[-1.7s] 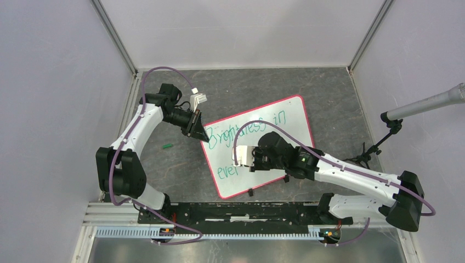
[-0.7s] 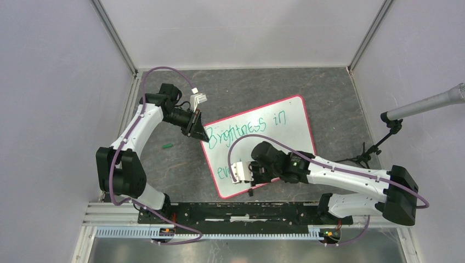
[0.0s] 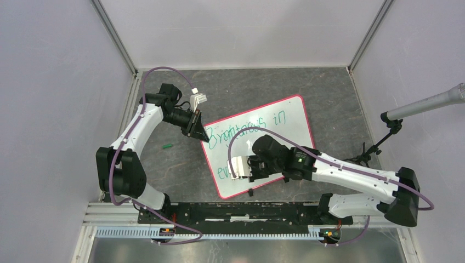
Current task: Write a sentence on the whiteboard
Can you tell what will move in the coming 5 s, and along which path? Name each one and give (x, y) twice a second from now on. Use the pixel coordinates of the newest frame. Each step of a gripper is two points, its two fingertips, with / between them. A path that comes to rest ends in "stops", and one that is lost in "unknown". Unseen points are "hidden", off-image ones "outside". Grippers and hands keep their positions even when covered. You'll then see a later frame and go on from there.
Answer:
robot's right gripper: (246, 171)/(246, 170) (263, 159)/(263, 158) (272, 162)/(272, 161) (270, 158)/(270, 157) (268, 155)/(269, 154) (265, 160)/(265, 159) (271, 161)/(271, 160) (275, 154)/(275, 153) (272, 156)/(273, 155) (276, 158)/(276, 157) (277, 155)/(277, 154)

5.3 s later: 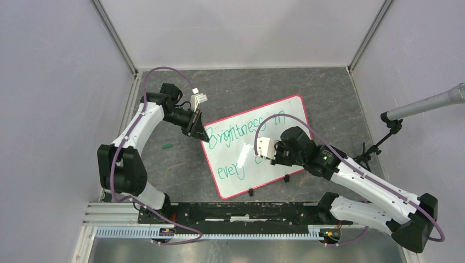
robot's right gripper: (275, 153)/(275, 152) (271, 156)/(272, 154) (273, 157)/(273, 156) (280, 154)/(280, 153) (278, 155)/(279, 154) (279, 152)/(279, 151) (280, 153)/(280, 152) (281, 158)/(281, 157) (281, 153)/(281, 152) stops

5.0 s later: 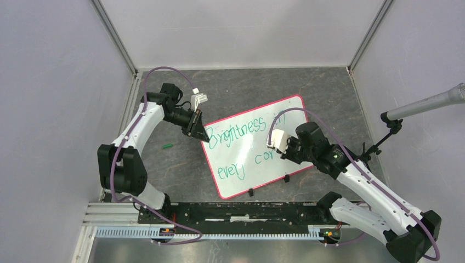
robot's right gripper: (283, 151)/(284, 150) (285, 152)/(285, 151) (285, 156)/(285, 155) (286, 149)/(286, 148) (288, 149)/(288, 148) (288, 155)/(289, 154) (292, 150)/(293, 149) (289, 152)/(290, 151) (291, 150)/(291, 149) stops

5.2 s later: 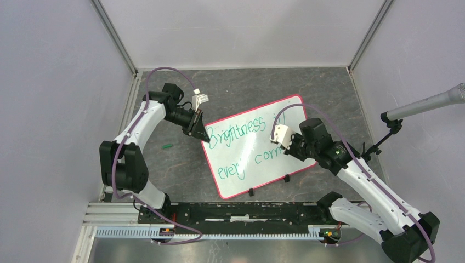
robot's right gripper: (289, 148)/(289, 148) (291, 152)/(292, 151) (294, 148)/(295, 147) (296, 142)/(297, 141) (294, 144)/(295, 143) (295, 146)/(296, 145) (296, 145)/(296, 144) (297, 144)/(298, 143) (298, 151)/(298, 150) (298, 150)/(299, 149) (298, 144)/(299, 144)

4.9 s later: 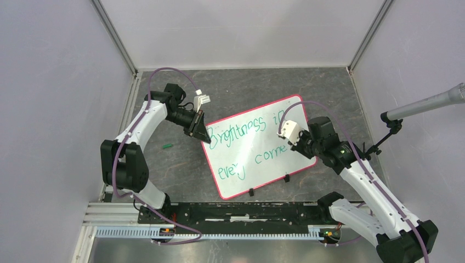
white marker pen: hidden hidden hidden hidden (296, 143) (292, 138) (283, 130) (278, 128) stops
robot's left gripper: (210, 141)/(211, 142) (210, 141)/(211, 142) (210, 141)/(211, 142) (210, 142)/(211, 142) (210, 142)/(211, 142) (210, 138)/(215, 141) (179, 112)/(188, 116) (161, 139)/(166, 145) (164, 141)/(168, 148) (166, 143)/(168, 148) (167, 149)/(168, 150)
robot's right gripper: (298, 145)/(299, 144) (301, 142)/(301, 141) (300, 148)/(300, 147) (301, 148)/(302, 147) (299, 147)/(299, 146) (290, 133)/(290, 132) (277, 127)/(278, 125) (273, 127)/(274, 126) stops

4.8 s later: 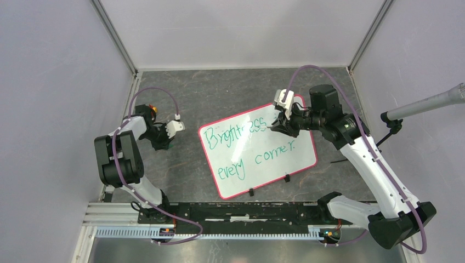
green marker cap: (168, 146) (162, 134) hidden hidden (213, 106) (202, 77) (203, 74) (207, 79) (211, 84) (215, 87) (216, 87)
white marker pen: (275, 128) (272, 123) (259, 123) (252, 130) (255, 113) (251, 95) (238, 106) (233, 109) (227, 112) stops
robot's left gripper: (167, 147)/(167, 148) (160, 128)/(160, 130) (192, 128)/(192, 129) (215, 134)/(215, 136) (208, 91)/(209, 91) (203, 75)/(203, 74) (203, 73)/(203, 72) (203, 79)/(203, 78) (212, 85)/(212, 84) (216, 88)/(216, 87) (217, 88)/(217, 87)
robot's right gripper: (272, 126)/(272, 125) (268, 122)/(269, 121) (255, 122)/(256, 121) (249, 131)/(249, 130) (254, 96)/(254, 95) (258, 84)/(258, 83) (233, 108)/(233, 107) (231, 109)/(231, 108) (226, 110)/(226, 109) stops

